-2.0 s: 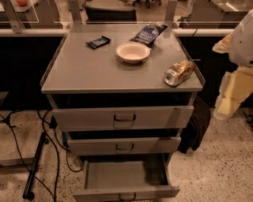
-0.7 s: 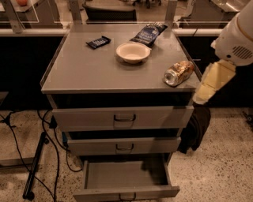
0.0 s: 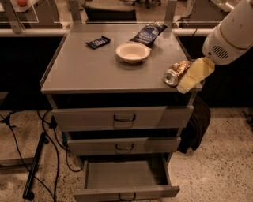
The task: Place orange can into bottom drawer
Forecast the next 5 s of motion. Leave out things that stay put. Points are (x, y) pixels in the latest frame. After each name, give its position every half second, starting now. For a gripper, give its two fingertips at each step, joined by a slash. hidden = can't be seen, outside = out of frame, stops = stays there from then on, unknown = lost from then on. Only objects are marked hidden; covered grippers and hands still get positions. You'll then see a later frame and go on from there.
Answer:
robot gripper with yellow fingers: (181, 91)/(196, 60) (181, 91)/(195, 61) (178, 90)/(192, 61) (174, 89)/(187, 62) (170, 87)/(183, 63) (170, 86)/(182, 63) (170, 86)/(181, 63) (168, 85)/(179, 62) (166, 85)/(177, 63) (163, 85)/(175, 64) (163, 85)/(174, 65)

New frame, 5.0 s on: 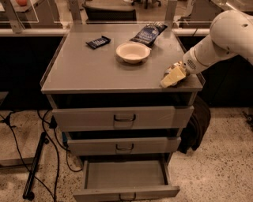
orange can: (178, 73) (177, 71) (177, 71) (181, 72) (184, 73) (187, 75) (193, 77) (203, 86) (205, 100) (202, 117) (199, 133)
robot gripper with yellow fingers: (163, 85)/(174, 65) (165, 84)/(173, 65) (166, 83)/(173, 65) (170, 86)/(178, 66) (174, 87)/(182, 66) (177, 89)/(186, 66) (184, 92)/(195, 66) (196, 105)/(206, 73) (199, 120)/(207, 85) (197, 137)/(204, 100) (195, 153)/(201, 114)

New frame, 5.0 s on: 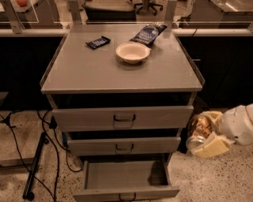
orange can: (199, 133) (187, 150) (183, 156) (177, 159) (170, 162) (164, 166) (157, 172) (150, 173) (146, 175) (143, 176) (139, 176)
robot gripper with yellow fingers: (195, 153)/(201, 114) (185, 172)/(190, 132) (180, 177)/(185, 138) (173, 179)/(179, 142) (167, 181)/(173, 146) (160, 184)/(166, 150) (153, 188)/(159, 156) (146, 188)/(153, 159) (143, 189)/(150, 161) (139, 190)/(147, 163) (135, 189)/(143, 164)

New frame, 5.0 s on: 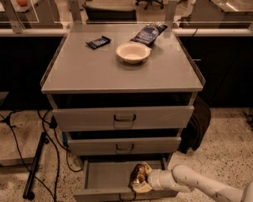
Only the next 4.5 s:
orange can: (139, 176) (135, 175) (132, 172) (130, 170) (129, 169) stops
robot gripper with yellow fingers: (135, 189)/(143, 164) (131, 188)/(139, 163) (128, 184)/(136, 160) (126, 181)/(134, 158) (125, 180)/(132, 158) stops

